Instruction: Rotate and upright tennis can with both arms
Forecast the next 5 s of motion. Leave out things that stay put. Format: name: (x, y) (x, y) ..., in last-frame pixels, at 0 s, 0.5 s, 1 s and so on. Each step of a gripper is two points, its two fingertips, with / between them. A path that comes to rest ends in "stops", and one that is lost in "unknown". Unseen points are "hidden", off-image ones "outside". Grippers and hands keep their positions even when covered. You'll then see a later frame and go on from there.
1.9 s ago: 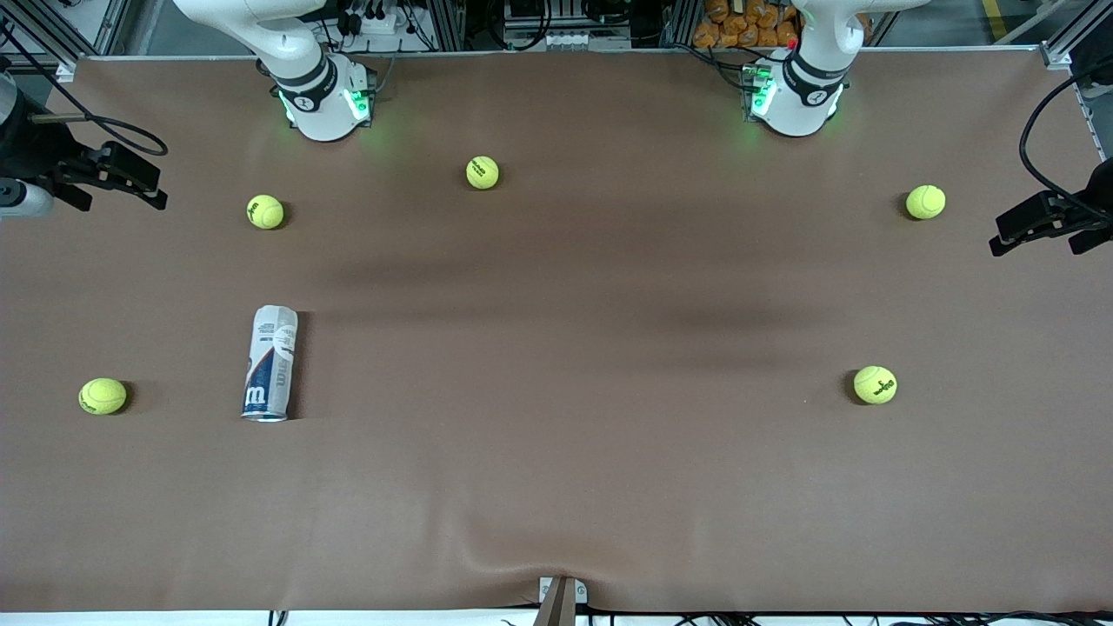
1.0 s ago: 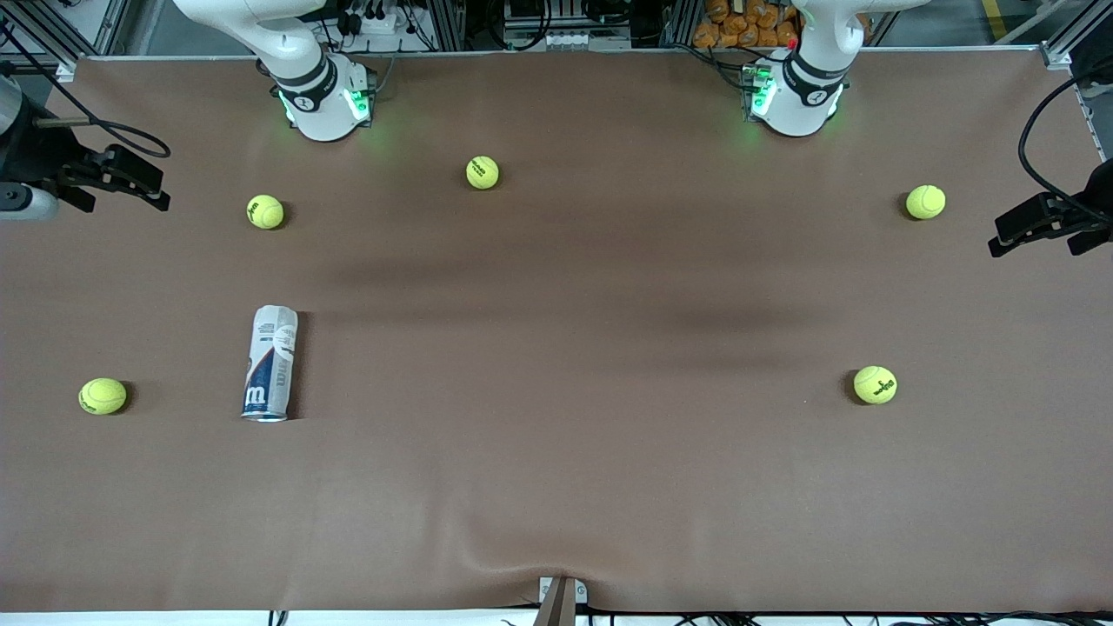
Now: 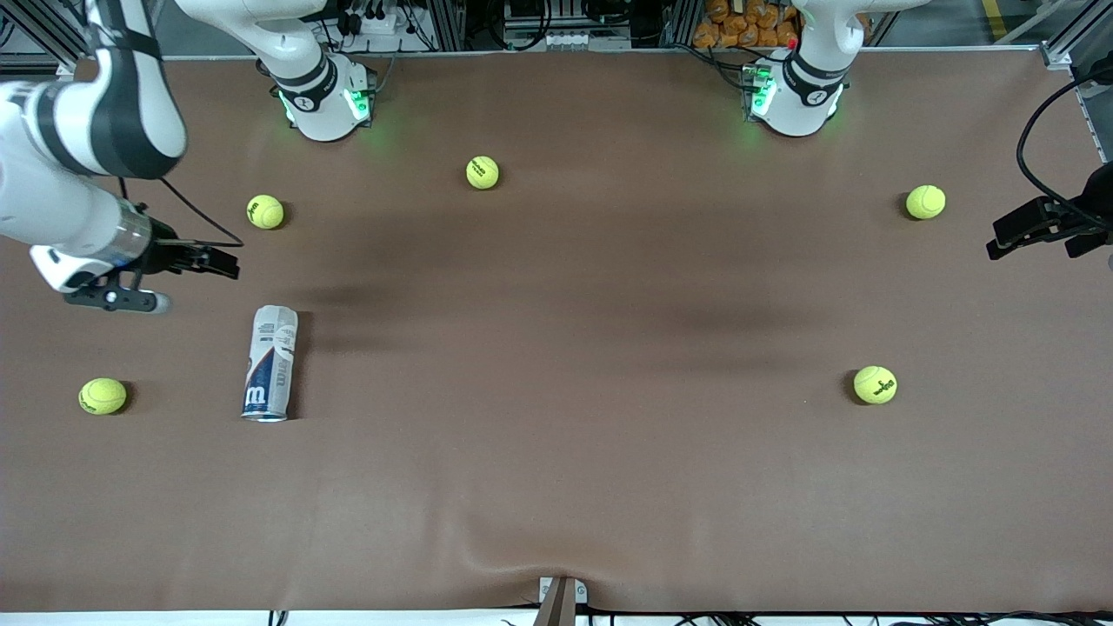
white and blue tennis can: (270, 363) (270, 363) (270, 363) (269, 363) (268, 363) (266, 364) (267, 365) (265, 365) (262, 365) (262, 366) (325, 365)
robot's right gripper: (181, 267)/(233, 272) (207, 291)/(257, 295) (219, 317)/(268, 321) (227, 338)/(275, 341) (230, 344)/(276, 347) (233, 346)/(279, 349) (237, 346)/(283, 350) (241, 349)/(286, 353) (243, 348)/(288, 352) (246, 353)/(286, 357) (275, 362)/(308, 361)

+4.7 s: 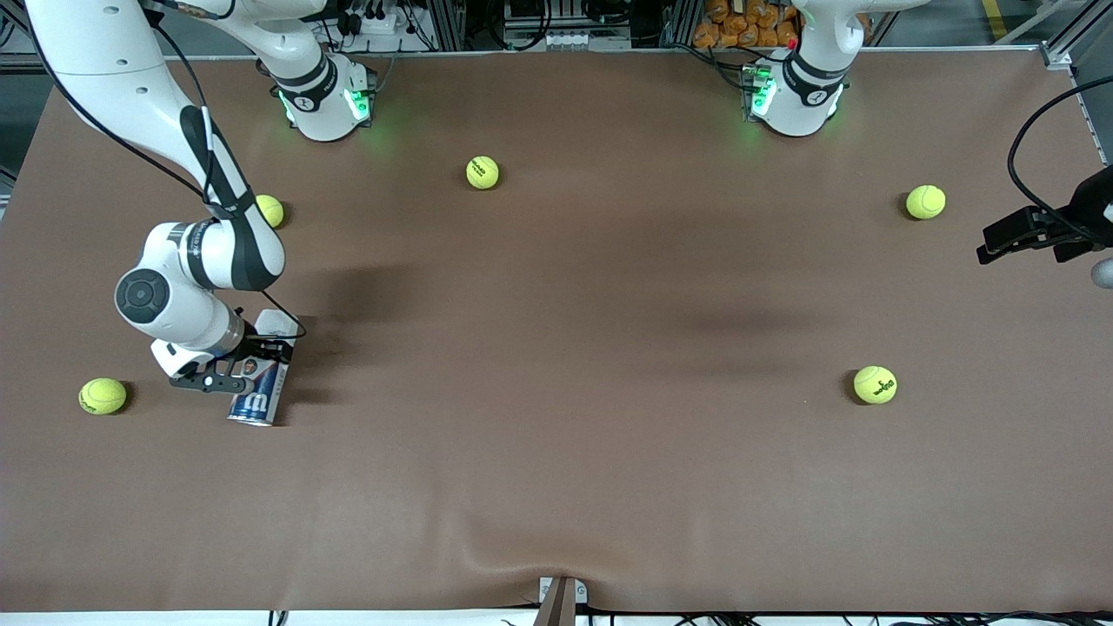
white and blue tennis can: (263, 367) (378, 363) (491, 359) (530, 344) (570, 329) (584, 323) stops
robot's left gripper: (983, 258)/(1054, 255) (983, 258)/(1054, 255) (983, 258)/(1054, 255) (979, 261)/(1049, 258) (975, 265)/(1045, 262) (973, 266)/(1042, 263) (949, 268)/(1012, 267) (908, 268)/(961, 270) (865, 287)/(900, 293) (803, 310)/(827, 316) (765, 316)/(785, 326)
robot's right gripper: (252, 356)/(283, 359) (315, 364)/(350, 358) (461, 344)/(491, 325) (561, 319)/(571, 296) (572, 333)/(574, 301) (574, 347)/(579, 311) (532, 373)/(546, 335) (270, 431)/(332, 393) (103, 382)/(181, 365) (80, 328)/(156, 329) (41, 268)/(112, 273)

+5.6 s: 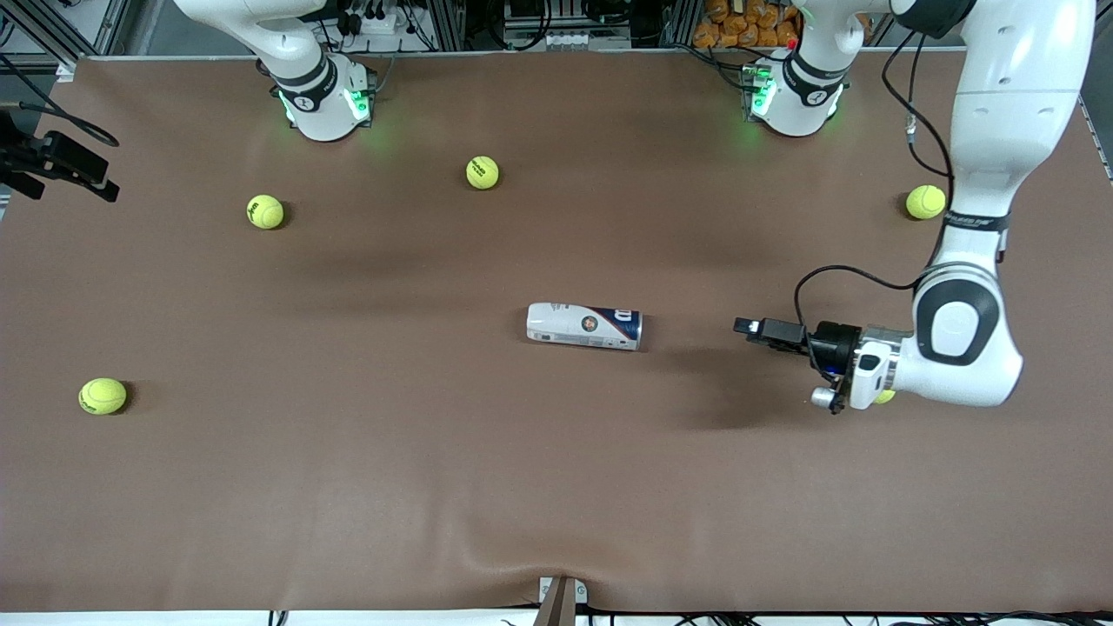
white and blue tennis can: (584, 327) (584, 327) (584, 327) (584, 327) (584, 327) (583, 327) (582, 327) (581, 325) (585, 307) (590, 292) (585, 288)
robot's left gripper: (734, 325)/(746, 334) (693, 329)/(703, 337) (660, 328)/(667, 335) (642, 331)/(649, 336) (632, 328)/(639, 333) (624, 328)/(629, 331) (625, 332)/(625, 332) (623, 331)/(624, 331) (614, 312)/(616, 312) (591, 290)/(594, 289) (584, 282)/(587, 281)

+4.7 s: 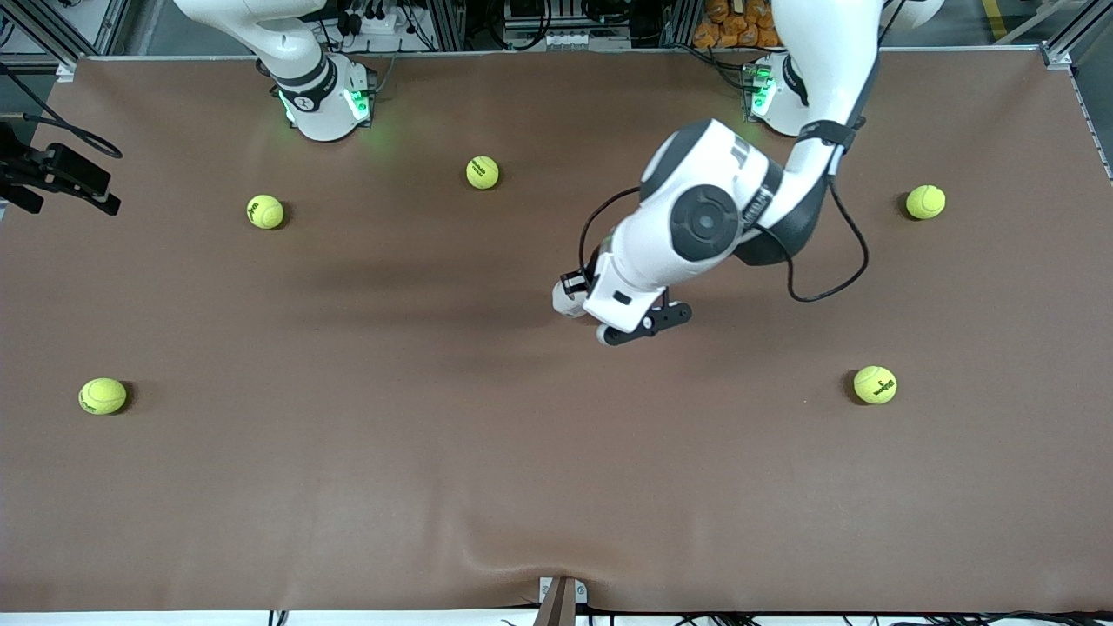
white and blue tennis can: (590, 285) (581, 290) (573, 295) stops
robot's left gripper: (584, 283)/(587, 282) (572, 277)/(575, 276) (561, 286)/(563, 285) (555, 288)/(557, 287) (554, 290)/(560, 287) (536, 296)/(576, 279) (530, 291)/(581, 270) (647, 321)/(703, 297) (767, 344)/(827, 322) (914, 346)/(979, 331) (963, 322)/(1028, 307)

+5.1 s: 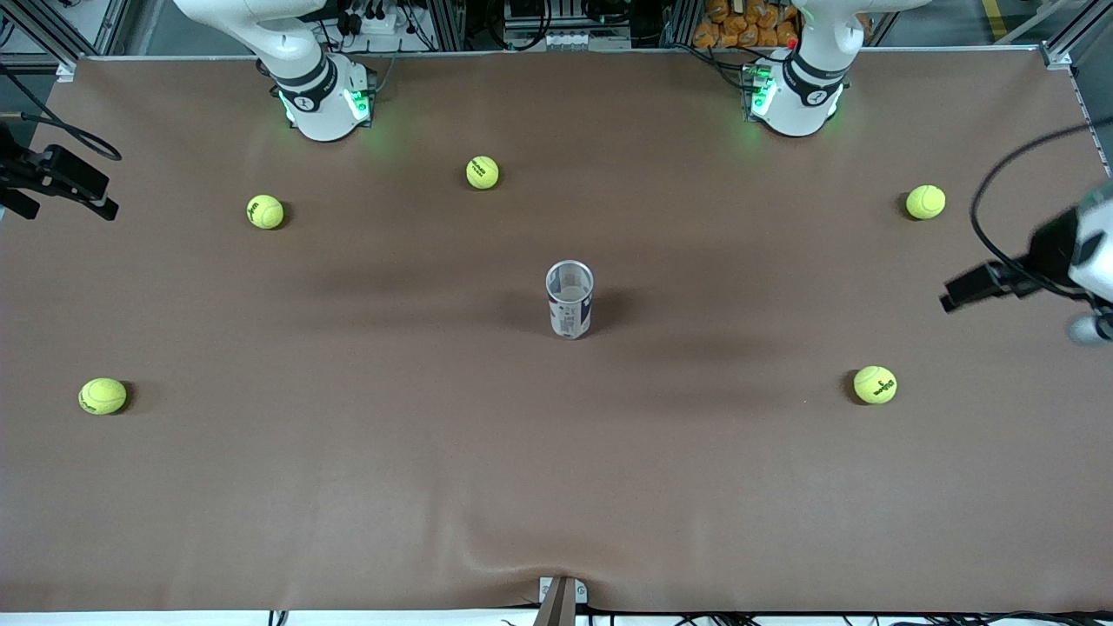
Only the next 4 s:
robot's left gripper: (947, 306)/(1012, 291) (891, 258)/(955, 243) (902, 260)/(966, 245) (921, 262)/(986, 248) (938, 262)/(1003, 249) (980, 260)/(1046, 247) (986, 249)/(1055, 238) (984, 248)/(1054, 239) (972, 238)/(1042, 231)
robot's right gripper: (40, 213)/(113, 214) (40, 213)/(113, 214) (40, 213)/(113, 214) (40, 213)/(113, 214) (40, 213)/(113, 214) (41, 213)/(114, 214) (51, 217)/(124, 216) (96, 225)/(168, 223) (133, 233)/(204, 232)

